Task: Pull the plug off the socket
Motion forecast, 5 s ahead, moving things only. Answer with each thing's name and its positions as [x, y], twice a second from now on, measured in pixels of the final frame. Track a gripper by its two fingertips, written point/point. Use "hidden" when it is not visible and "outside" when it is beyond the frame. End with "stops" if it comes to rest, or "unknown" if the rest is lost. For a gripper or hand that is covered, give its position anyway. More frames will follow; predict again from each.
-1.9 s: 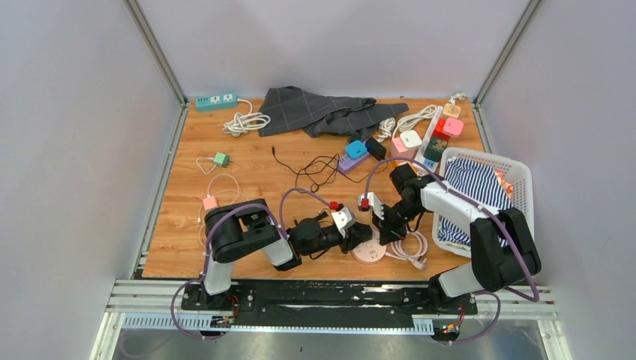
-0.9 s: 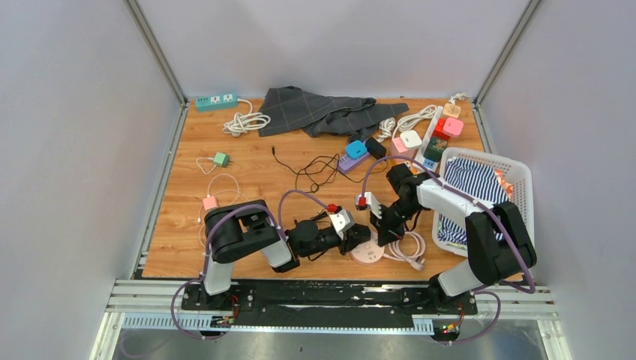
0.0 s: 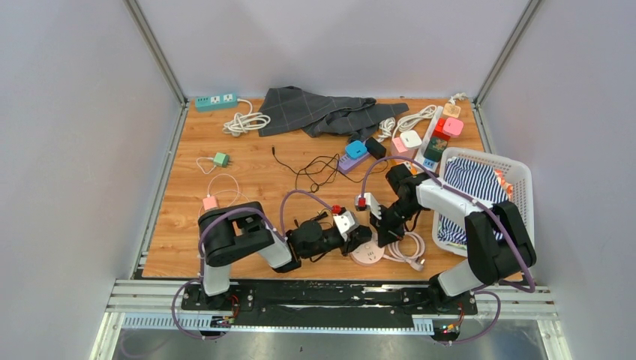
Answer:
robot's right gripper: [380, 246]/[380, 246] [380, 249]/[380, 249] [387, 251]/[387, 250] [383, 240]/[382, 231] [382, 247]/[382, 247] [378, 250]/[378, 250] stops

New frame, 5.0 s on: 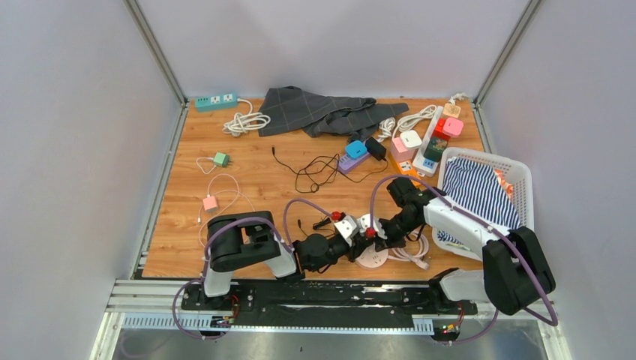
small black power adapter: [363, 242] [362, 241] [357, 236] [340, 212] [286, 156] [241, 129] [217, 144] [212, 163] [214, 175] [214, 175] hidden
robot's left gripper: [372, 232]/[376, 237] [373, 227]/[377, 232] [364, 230]/[368, 236] [345, 209]/[350, 214] [279, 140]/[285, 141] [232, 116]/[237, 115] [207, 142]/[212, 138] [201, 164]/[206, 160] [193, 172]/[213, 156] [228, 144]/[247, 130] [296, 166]/[310, 181]
robot's right gripper: [377, 251]/[377, 251] [377, 251]/[377, 251] [383, 248]/[380, 237] [388, 237]/[386, 225] [389, 238]/[388, 225] [389, 238]/[388, 226] [389, 239]/[388, 227] stops

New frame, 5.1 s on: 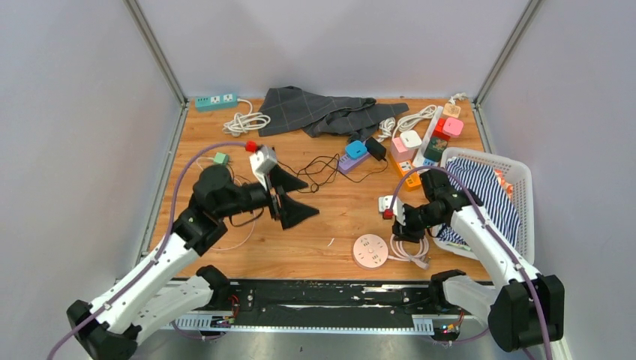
round pink power socket: [371, 251] [371, 251] [371, 251] [371, 251] [371, 251] [371, 251] [371, 251] [354, 239] [331, 224] [309, 209] [278, 174]
robot's left gripper: [308, 185]/[319, 208] [344, 240]/[349, 273] [389, 267]/[386, 303] [405, 266]/[398, 297] [404, 255]/[401, 279] [407, 250]/[407, 270] [411, 258]/[411, 258] [399, 252]/[399, 253] [374, 235]/[374, 236] [331, 184]/[332, 184] [277, 140]/[278, 140]
robot's right gripper: [394, 239]/[394, 228] [397, 236]/[398, 225] [399, 234]/[400, 223] [402, 226]/[405, 216] [407, 219]/[411, 209] [410, 215]/[415, 206] [411, 215]/[416, 206] [412, 212]/[417, 203] [416, 202]/[423, 194] stops

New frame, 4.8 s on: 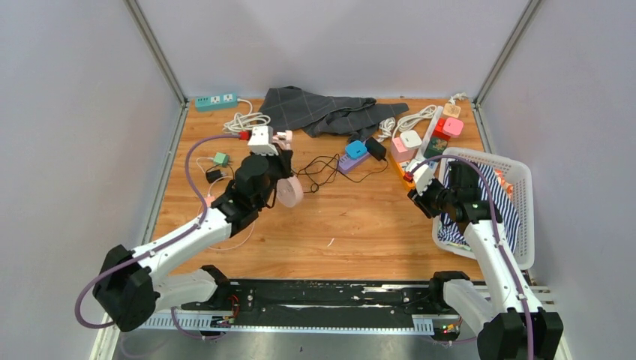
round pink power socket: [289, 191] [260, 153] [246, 145] stops
robot's left gripper: [289, 150]/[290, 150] [243, 99]/[244, 99] [229, 109]/[230, 109] [212, 123]/[228, 108] [217, 123]/[236, 105] [293, 145]/[310, 139] [325, 147]/[344, 160] [334, 154]/[355, 166] [335, 151]/[358, 161] [339, 161]/[359, 170] [340, 165]/[356, 173]

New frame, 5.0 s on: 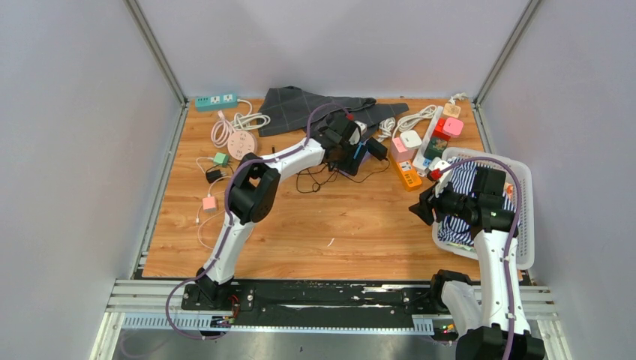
purple power strip: [357, 158] [358, 159] [352, 182] [358, 211] [362, 224] stops
blue cube plug: [357, 150] [359, 152] [353, 173] [357, 203] [362, 219] stops
large black power adapter: [377, 148] [378, 149] [371, 168] [376, 199] [382, 217] stops
robot's left gripper: [340, 165]/[357, 173] [343, 169]/[354, 174] [337, 187]/[348, 192] [338, 229]/[349, 237] [339, 234]/[352, 246] [333, 228]/[351, 249] [335, 204]/[355, 223] [342, 212]/[360, 226] [348, 214]/[362, 223] [354, 215]/[364, 222] [354, 213]/[364, 220]
robot's right gripper: [410, 207]/[420, 195] [410, 207]/[420, 195] [410, 207]/[420, 194] [408, 210]/[417, 196] [399, 221]/[407, 202] [390, 228]/[397, 207] [382, 217]/[387, 198] [384, 226]/[389, 209] stops

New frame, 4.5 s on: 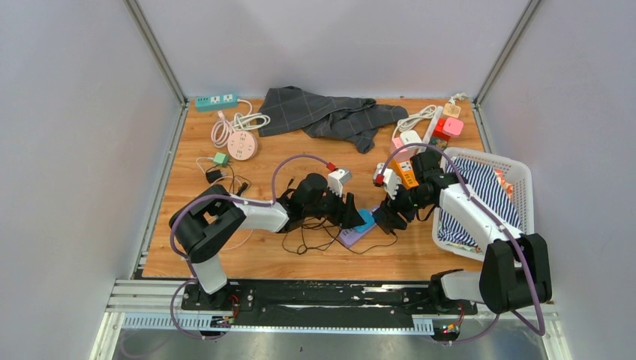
purple power strip: [360, 228] [362, 228] [365, 228] [367, 230] [372, 235] [372, 236] [373, 236] [367, 239] stops
blue cube plug: [362, 219] [363, 220] [365, 222] [367, 224] [371, 228] [371, 228] [371, 229] stops
robot's left gripper: [354, 215]/[364, 222] [353, 214]/[364, 220] [347, 215]/[358, 219] [343, 221]/[353, 226] [352, 228]/[362, 241] [362, 239]/[362, 240] [373, 243]/[373, 243] stops

